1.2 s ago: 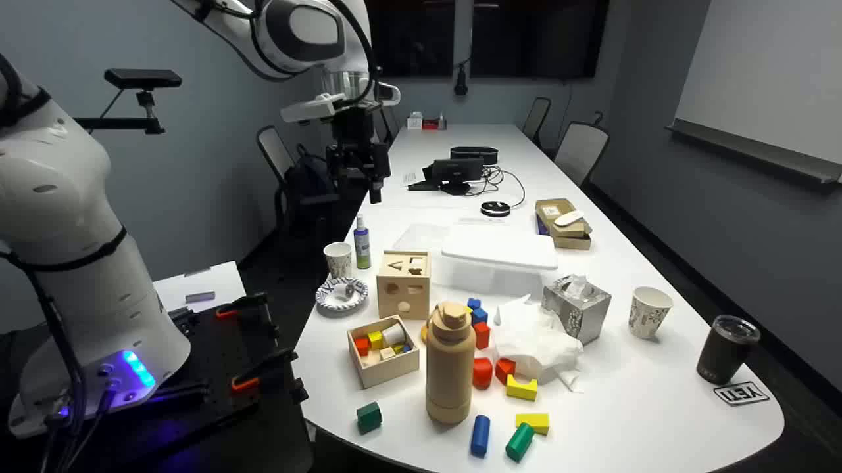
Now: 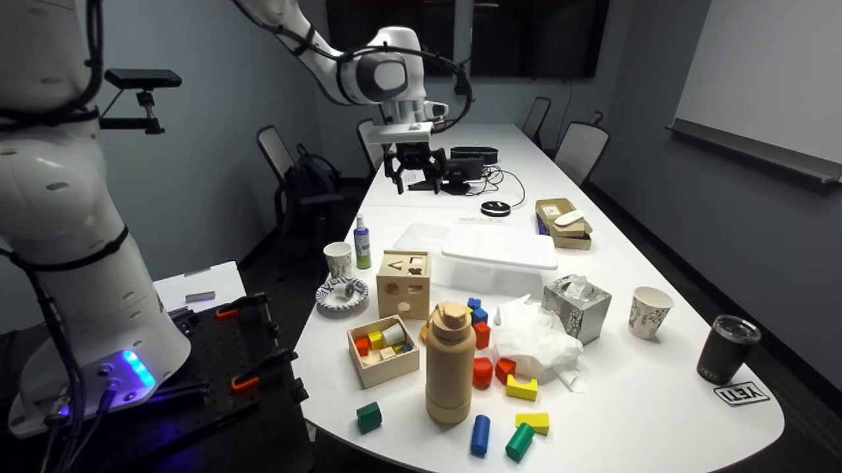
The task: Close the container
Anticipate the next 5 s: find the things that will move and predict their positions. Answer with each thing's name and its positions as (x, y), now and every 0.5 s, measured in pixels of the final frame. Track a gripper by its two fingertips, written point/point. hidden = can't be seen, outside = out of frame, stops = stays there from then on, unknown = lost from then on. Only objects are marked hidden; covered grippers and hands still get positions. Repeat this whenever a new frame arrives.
white plastic lid: (499, 247) (499, 247) (499, 247) (499, 247) (494, 241) (483, 241) (474, 241) (466, 240) (459, 239) stops
gripper: (437, 192)/(404, 193) (457, 208)/(427, 208) (466, 228)/(439, 226) (461, 238)/(435, 236) (453, 244)/(426, 240) (439, 245)/(413, 240) (432, 246)/(406, 241) (421, 245)/(396, 238) (414, 243)/(389, 236) (410, 239)/(386, 230) (413, 233)/(389, 224)

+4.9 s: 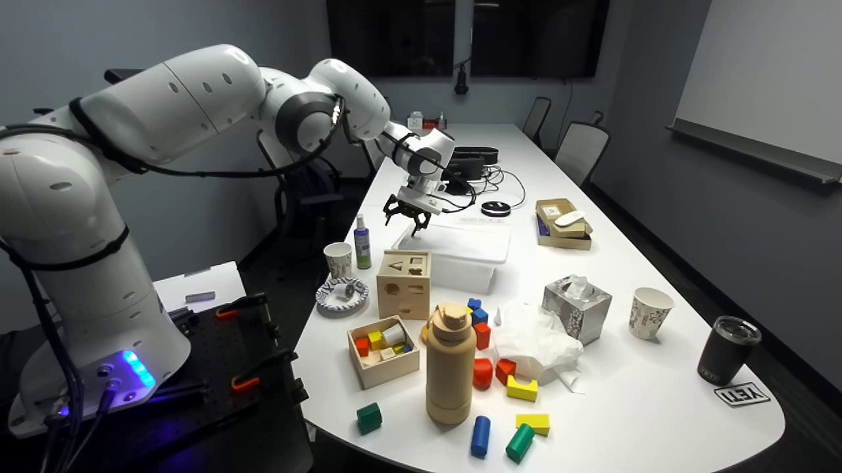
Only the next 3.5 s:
gripper: (412, 234)/(388, 225) (414, 232)/(390, 223) (415, 233)/(391, 224) (414, 236)/(390, 227) (408, 238)/(384, 229) (412, 233)/(388, 225) (429, 206)/(403, 202) (432, 199)/(405, 196)

